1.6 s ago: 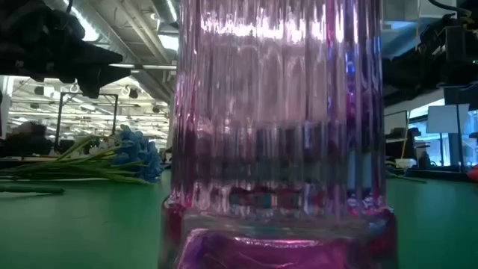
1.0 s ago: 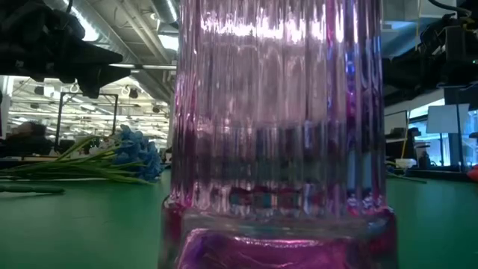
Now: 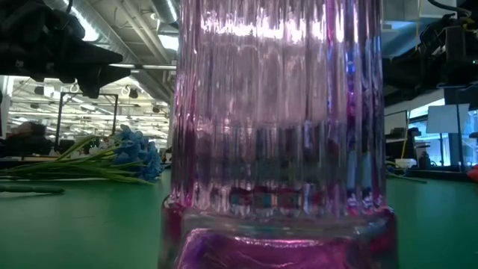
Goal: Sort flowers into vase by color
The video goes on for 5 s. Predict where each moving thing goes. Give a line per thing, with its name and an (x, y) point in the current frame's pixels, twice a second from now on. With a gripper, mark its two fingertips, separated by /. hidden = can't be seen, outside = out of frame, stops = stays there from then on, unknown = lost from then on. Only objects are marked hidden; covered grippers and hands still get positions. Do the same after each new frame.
yellow flower with green stem: (366, 170) (366, 170) (366, 170) (366, 170) (366, 170) (366, 170) (366, 170) (366, 170) (385, 174) hidden hidden
robot's right gripper: (374, 72)/(373, 73) (371, 47)/(370, 50) (338, 27)/(339, 28) (277, 82)/(288, 90) (298, 118)/(308, 123) (304, 160)/(316, 160) (301, 181)/(307, 179) (361, 163)/(362, 163) (446, 185)/(445, 185) (360, 166)/(363, 164) (355, 190)/(358, 188)

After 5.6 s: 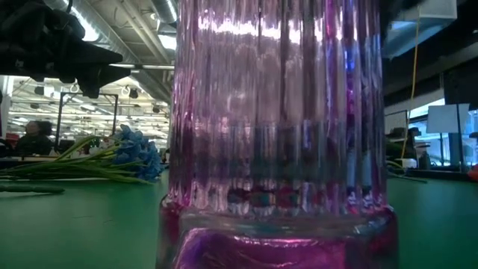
flower with thick dark green stem: (30, 190) (30, 190) (30, 190) (30, 190) (30, 190) (30, 190) (30, 190) (30, 190) (30, 190) (38, 149) (52, 81)
robot's left gripper: (129, 69)/(120, 57) (129, 69)/(120, 57) (129, 69)/(120, 57) (129, 69)/(120, 57) (129, 69)/(120, 57) (130, 55)/(125, 31) outside outside outside outside (66, 82)/(65, 82)
robot's right gripper: (306, 104)/(306, 105) outside outside (258, 11)/(264, 27) (325, 2)/(338, 24) outside outside/(320, 0) outside/(330, 12) outside/(331, 8) outside/(350, 17) outside

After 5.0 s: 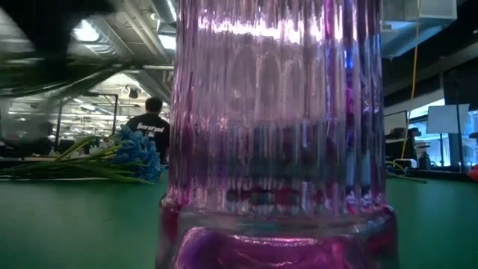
white flower with green stem: (93, 153) (93, 153) (93, 153) (93, 153) (93, 153) (93, 153) (93, 153) (93, 153) (102, 149) (117, 143) (127, 137)
robot's left gripper: (66, 82)/(65, 82) outside outside outside outside (68, 51)/(71, 34) (88, 96)/(102, 91) (109, 128)/(124, 127) (107, 149)/(122, 149) (108, 166)/(110, 166) (151, 113)/(152, 112)
robot's right gripper: outside outside outside outside outside (259, 27)/(260, 27) (256, 43)/(260, 50) outside/(301, 11) outside/(349, 4) outside outside

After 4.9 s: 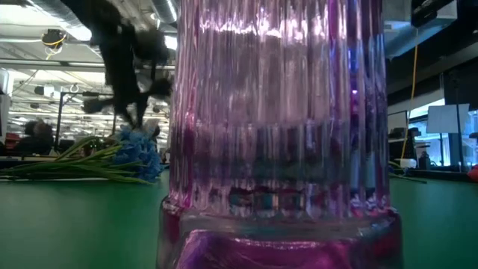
white flower with green stem: (128, 137) (121, 137) (121, 135) (131, 130) (141, 125) hidden hidden hidden hidden hidden hidden
robot's left gripper: (141, 128)/(143, 127) (147, 108)/(149, 107) (116, 148)/(127, 144) (123, 166)/(135, 163) (130, 134)/(131, 133) (167, 74)/(168, 74) (173, 42)/(173, 42) outside outside outside outside
robot's right gripper: outside (410, 4)/(407, 7) (405, 8)/(404, 8) (406, 8)/(405, 8) (406, 8)/(405, 9) (405, 8)/(405, 9) (405, 9)/(405, 9) (406, 12)/(405, 12) (406, 12)/(405, 12) (406, 12)/(405, 12) (394, 22)/(394, 22)

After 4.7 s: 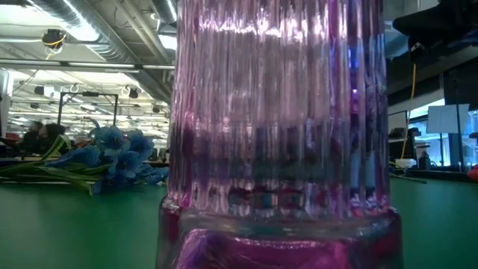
robot's left gripper: outside outside outside (264, 26)/(265, 25) (265, 31)/(273, 24) (265, 41)/(274, 32) (264, 47)/(273, 35) (242, 54)/(253, 41) (251, 60)/(264, 49) (236, 72)/(251, 61) (239, 69)/(246, 65)
robot's right gripper: (400, 16)/(399, 17) (395, 21)/(394, 22) (397, 18)/(396, 19) (401, 13)/(401, 14) (396, 19)/(396, 20) (392, 26)/(388, 46) (394, 45)/(391, 67) (392, 72)/(394, 87) stops

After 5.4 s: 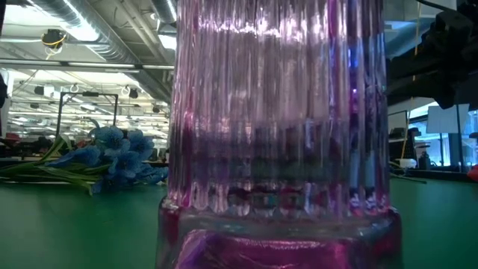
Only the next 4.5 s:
flower with thin green stem: (385, 175) (385, 175) (385, 175) (385, 175) (385, 175) (385, 175) (385, 175) (383, 175) (382, 140) (382, 82)
robot's left gripper: (236, 56)/(249, 45) (232, 50)/(243, 41) (243, 47)/(243, 47) (250, 39)/(252, 37) outside outside outside outside outside outside
robot's right gripper: (395, 72)/(396, 89) (396, 71)/(397, 89) (396, 71)/(397, 89) (399, 69)/(399, 88) (396, 54)/(395, 77) (367, 57)/(375, 74) (362, 139)/(380, 141) (365, 161)/(384, 161) (372, 163)/(373, 163) (344, 57)/(344, 57)

